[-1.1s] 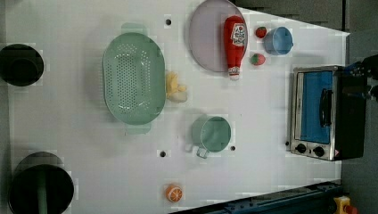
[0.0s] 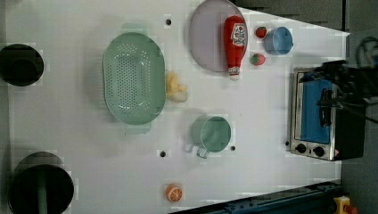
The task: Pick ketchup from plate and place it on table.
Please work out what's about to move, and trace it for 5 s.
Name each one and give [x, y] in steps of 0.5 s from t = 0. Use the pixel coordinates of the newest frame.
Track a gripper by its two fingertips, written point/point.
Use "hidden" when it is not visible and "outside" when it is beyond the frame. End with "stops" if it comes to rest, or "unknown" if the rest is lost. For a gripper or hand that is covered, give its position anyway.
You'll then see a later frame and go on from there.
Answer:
red ketchup bottle: [235, 45] [235, 45] [235, 45] [235, 45] [235, 45] [236, 44] [236, 44] [264, 53] [311, 70] [284, 96] [260, 116]
black robot gripper: [298, 81]/[317, 103] [270, 77]/[289, 95] [252, 63]/[271, 75] [239, 57]/[256, 64] [233, 51]/[249, 56] [231, 46]/[247, 50] [229, 41]/[244, 45] [256, 47]/[272, 51] [301, 61]/[322, 64] [275, 88]/[292, 92] [254, 108]/[268, 113]

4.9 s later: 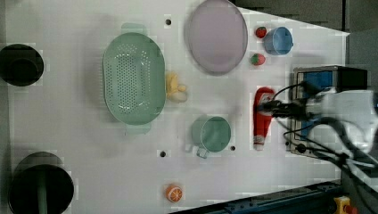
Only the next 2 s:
red ketchup bottle: [263, 116] [252, 117] [244, 117] stops
black robot gripper: [256, 108]/[270, 114] [247, 106]/[262, 111] [253, 100]/[268, 109] [305, 83]/[318, 104] [332, 74]/[344, 102]

